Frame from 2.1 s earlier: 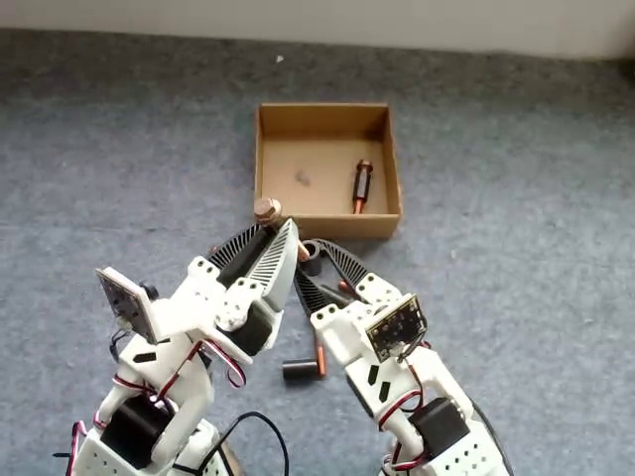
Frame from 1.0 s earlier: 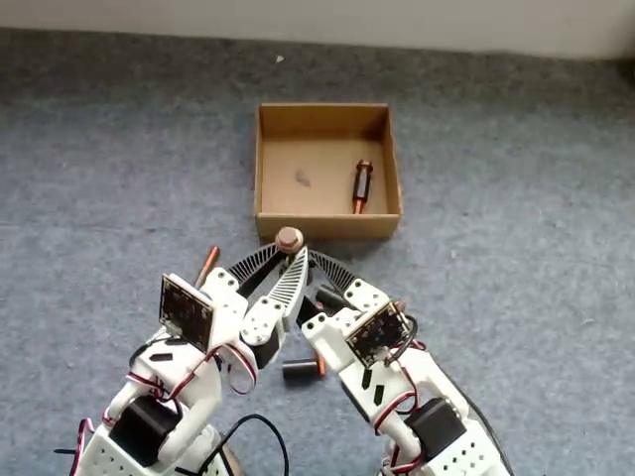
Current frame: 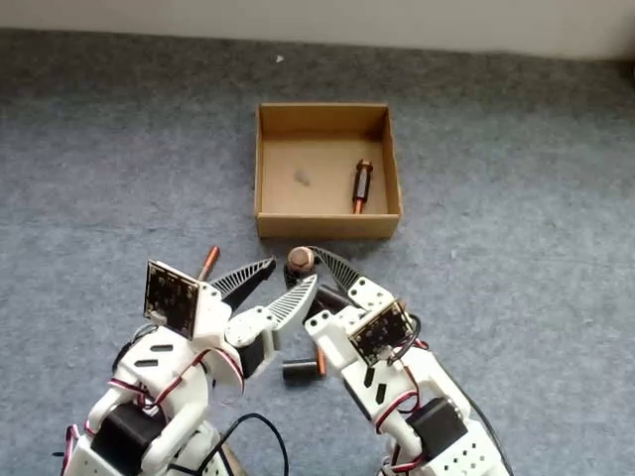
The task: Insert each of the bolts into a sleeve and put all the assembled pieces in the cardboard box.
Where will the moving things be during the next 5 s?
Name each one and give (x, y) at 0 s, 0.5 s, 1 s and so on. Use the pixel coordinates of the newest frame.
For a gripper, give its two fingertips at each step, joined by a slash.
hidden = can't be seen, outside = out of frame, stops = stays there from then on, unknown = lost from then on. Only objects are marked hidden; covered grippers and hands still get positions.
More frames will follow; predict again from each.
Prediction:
copper bolt: (305, 272) (318, 265) (331, 259) (340, 261) (359, 256) (362, 244) (341, 162) (340, 171) (342, 180) stops
black sleeve: (301, 272) (316, 263) (330, 258) (340, 261) (359, 256) (362, 243) (341, 160) (340, 168) (342, 178) (342, 183) (342, 183)
left gripper: (275, 259)/(317, 276) (236, 250)/(259, 258) (202, 247)/(208, 247) (186, 268)/(193, 269) (183, 275)/(190, 276) stops
right gripper: (290, 272)/(311, 247) (302, 260)/(326, 242) (315, 251)/(341, 239) (324, 254)/(352, 245) (343, 247)/(373, 242) (346, 236)/(375, 231) (325, 156)/(355, 150) (326, 163)/(350, 158) (329, 177)/(352, 172) (328, 187)/(355, 180) (334, 196)/(361, 188)

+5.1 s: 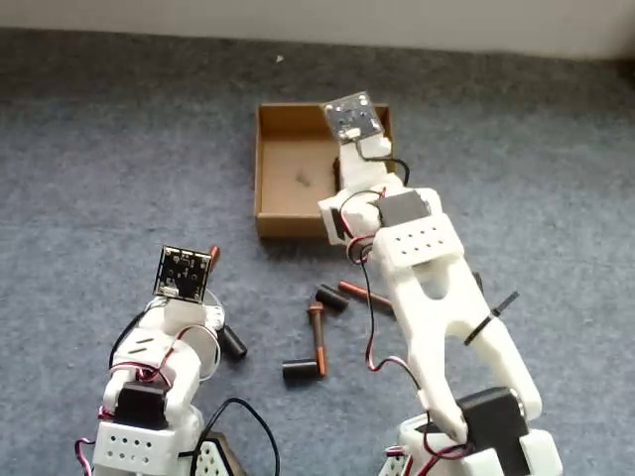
black sleeve: (332, 297) (332, 297) hidden hidden hidden hidden hidden hidden (374, 274) (374, 271) (393, 268)
left gripper: (183, 275)/(190, 276) (183, 275)/(190, 276) (183, 275)/(190, 276) (183, 275)/(190, 276) (183, 275)/(190, 276) (183, 275)/(190, 276) (177, 276)/(186, 277) (169, 279)/(177, 280) (160, 281)/(169, 282) (168, 278)/(179, 279) (225, 287)/(242, 288)
right gripper: (335, 197)/(362, 189) (338, 234)/(365, 222) (322, 279)/(347, 263) (318, 306)/(341, 287) (320, 310)/(340, 289) (333, 303)/(353, 288) (345, 294)/(367, 284) (352, 286)/(376, 281) (359, 278)/(385, 277) (360, 274)/(387, 274) (379, 269)/(406, 272)

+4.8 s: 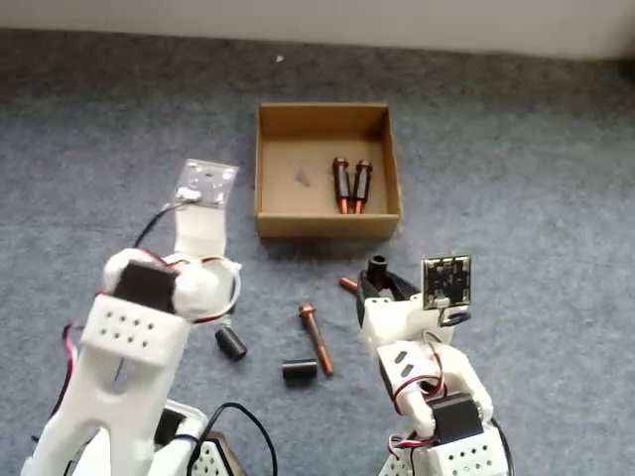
black sleeve: (376, 270) (419, 265) (428, 264) stops
copper bolt: (316, 339) (316, 339) (316, 339) (316, 339) (319, 340) (319, 339) (319, 339) (320, 339) (319, 337) (307, 314) (282, 293)
left gripper: (195, 281)/(207, 283) (271, 296)/(294, 297) (295, 311)/(320, 308) (299, 318)/(322, 314) (303, 318)/(320, 314) (294, 298)/(317, 294) (303, 316)/(330, 312) (307, 326)/(333, 322) (310, 324)/(328, 321) (298, 301)/(313, 298) (271, 276)/(287, 273)
right gripper: (362, 272)/(389, 273) (404, 264)/(431, 271) (414, 263)/(440, 271) stops

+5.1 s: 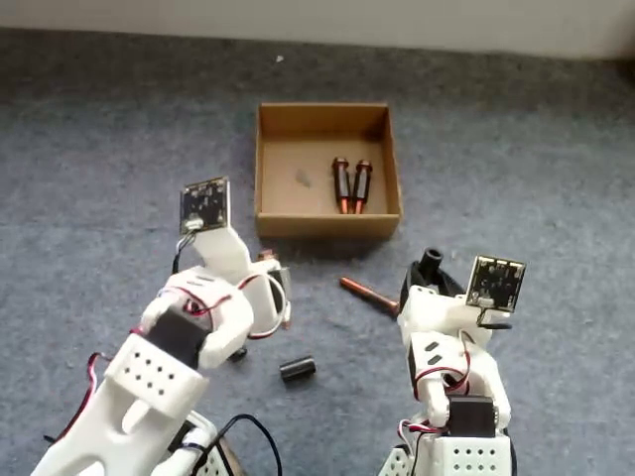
black sleeve: (429, 264) (425, 264) (393, 268) (364, 274) (339, 282) (313, 289) (306, 295) (305, 297) (307, 297) (308, 297) (313, 293)
copper bolt: (277, 289) (260, 277) (257, 274) (257, 268) (259, 259) (261, 251) (273, 254) (278, 256) (286, 262) (295, 278) (306, 282)
left gripper: (265, 272)/(282, 268) (247, 261)/(264, 257) (244, 259)/(261, 255) (243, 255)/(261, 250) (244, 247)/(262, 241) (245, 240)/(263, 232) (256, 243)/(275, 235) (260, 244)/(279, 237) (270, 251)/(289, 245) (279, 268)/(299, 263) (273, 274)/(290, 271)
right gripper: (414, 263)/(440, 271) (410, 263)/(437, 271) (379, 268)/(405, 272) (351, 276)/(377, 275) (326, 285)/(350, 278) (301, 295)/(324, 281) (292, 300)/(316, 284) (291, 301)/(315, 285) (293, 302)/(316, 285) (294, 302)/(316, 285) (300, 298)/(323, 281)

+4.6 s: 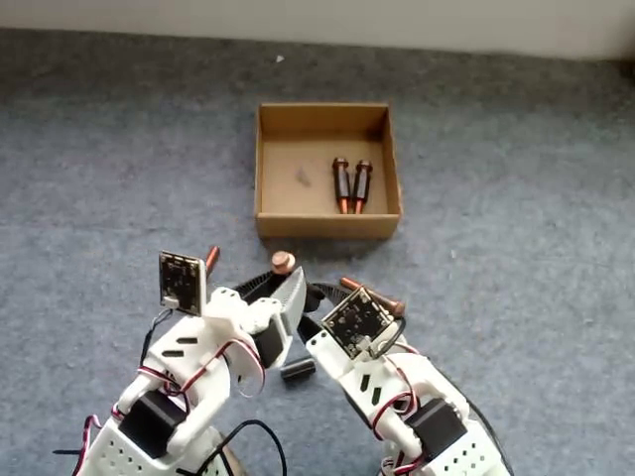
copper bolt: (342, 184) (342, 184) (342, 184) (342, 184) (342, 184) (342, 184) (342, 184) (342, 184) (342, 184) (328, 186) (314, 187)
black sleeve: (342, 183) (342, 183) (342, 183) (342, 183) (342, 183) (342, 183) (342, 183) (342, 183) hidden hidden (312, 187)
black sleeve: (308, 297) (315, 292) (322, 287) (332, 281) (354, 270) (377, 259) (375, 217) (364, 179) hidden hidden hidden
copper bolt: (297, 282) (308, 282) (320, 283) (334, 281) (356, 270) (377, 258) (376, 218) (365, 182) hidden hidden (359, 187)
left gripper: (281, 272)/(301, 267) (271, 275)/(287, 272) (260, 277)/(274, 277) (247, 280)/(258, 281) (221, 280)/(231, 282) (196, 280)/(204, 282) (186, 281)/(193, 283) (186, 281)/(194, 283) (187, 282)/(195, 284) (175, 283)/(183, 284) (163, 283)/(171, 285)
right gripper: (294, 302)/(316, 285) (301, 296)/(324, 280) (309, 290)/(332, 275) (319, 283)/(343, 270) (340, 271)/(366, 262) (362, 260)/(390, 254) (361, 220)/(388, 215) (351, 184)/(377, 179) (351, 183)/(373, 178) (346, 183)/(372, 178) (341, 183)/(371, 178)

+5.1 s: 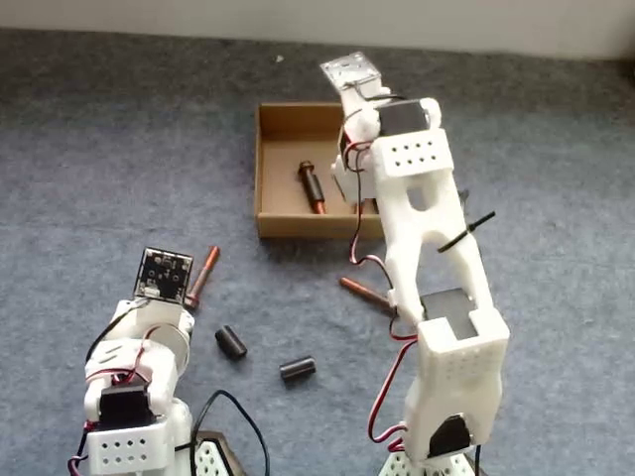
black sleeve: (298, 369) (298, 369) (298, 369) hidden hidden hidden hidden hidden (368, 300) (431, 283) (465, 271)
left gripper: (161, 284)/(169, 285) (158, 283)/(166, 284) (147, 284)/(155, 285) (137, 285)/(145, 285) (129, 286)/(137, 286) (129, 286)/(137, 286) (129, 286)/(137, 286) (129, 286)/(137, 286) (131, 285)/(139, 285) (154, 276)/(163, 277) (202, 258)/(213, 261)
right gripper: (340, 183)/(371, 178) (322, 236)/(352, 219) (309, 362)/(321, 334) (300, 374)/(309, 345) (294, 382)/(298, 355) (294, 379)/(296, 355) (294, 370)/(298, 348) (307, 346)/(318, 324) (358, 307)/(379, 294) (416, 285)/(445, 286) (450, 268)/(480, 275)

